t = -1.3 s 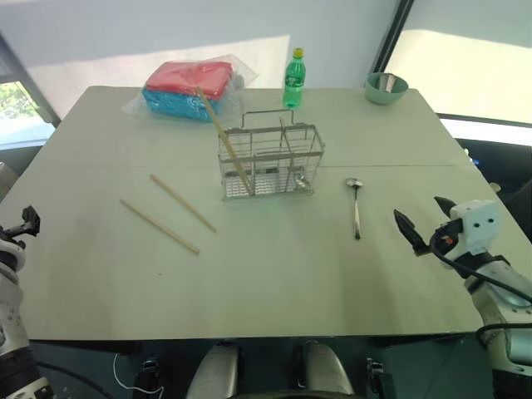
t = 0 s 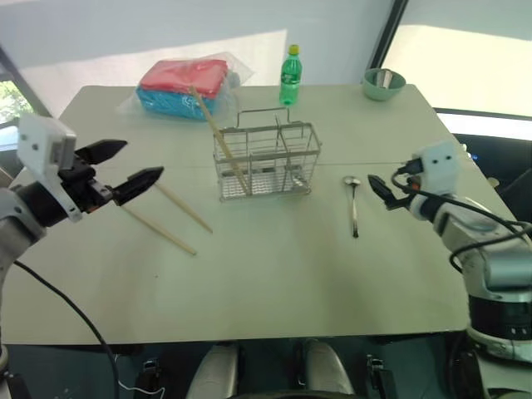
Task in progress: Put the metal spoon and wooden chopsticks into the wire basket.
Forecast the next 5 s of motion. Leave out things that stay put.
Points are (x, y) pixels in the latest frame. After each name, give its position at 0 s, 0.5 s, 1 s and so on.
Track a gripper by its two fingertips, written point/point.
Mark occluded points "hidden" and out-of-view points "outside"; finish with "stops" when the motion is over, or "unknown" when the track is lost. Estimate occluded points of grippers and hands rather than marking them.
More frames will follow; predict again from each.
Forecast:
metal spoon: (354, 205) (353, 204) (352, 203) (382, 182) (326, 57) (294, 103) (280, 134) (280, 145) (292, 147) (298, 148) (298, 148)
wooden chopstick: (158, 229) (156, 229) (154, 229) (153, 229) (147, 231) (144, 232) (146, 231) (149, 230) (158, 226) (151, 204) (118, 154)
wooden chopstick: (180, 204) (179, 204) (177, 204) (176, 204) (170, 206) (168, 207) (169, 206) (172, 205) (182, 202) (188, 200) (187, 200)
left gripper: (127, 142)/(164, 168) (149, 147)/(181, 179) (155, 146)/(186, 179) (155, 140)/(186, 175) (158, 126)/(190, 158) (149, 121)/(185, 153) (122, 111)/(163, 132) (83, 141)/(127, 148) (87, 180)/(130, 177) (95, 167)/(129, 162) (75, 111)/(91, 109)
right gripper: (368, 175)/(409, 166) (352, 185)/(379, 180) (349, 190)/(361, 188) (379, 168)/(385, 167) (326, 25)/(334, 25) (288, 75)/(297, 75) (310, 54)/(342, 46) (328, 126)/(351, 94) (323, 194)/(333, 148) (317, 199)/(329, 155) (316, 194)/(331, 151)

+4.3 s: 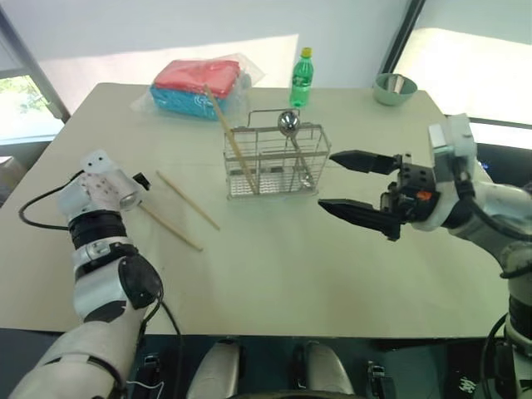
wooden chopstick: (164, 224) (131, 174) (99, 125) (198, 25) (238, 94) (255, 139) stops
wooden chopstick: (188, 200) (187, 200) (186, 199) (186, 199) (186, 199) (187, 199) (188, 199) (186, 199) (182, 195) (165, 143) (186, 17)
left gripper: (103, 190)/(144, 184) (83, 133)/(106, 130) (63, 77)/(68, 76) outside outside (182, 28)/(225, 28) (103, 105)/(145, 101) (147, 168)/(178, 165) (161, 176)/(166, 176) (143, 155)/(148, 155) outside
right gripper: (318, 201)/(328, 156) (317, 196)/(330, 153) (316, 190)/(332, 149) (312, 198)/(329, 160) (319, 187)/(340, 154) (322, 177)/(345, 146) (308, 179)/(329, 147) (305, 190)/(324, 155) (308, 192)/(328, 158) (312, 188)/(332, 154) (313, 188)/(333, 153)

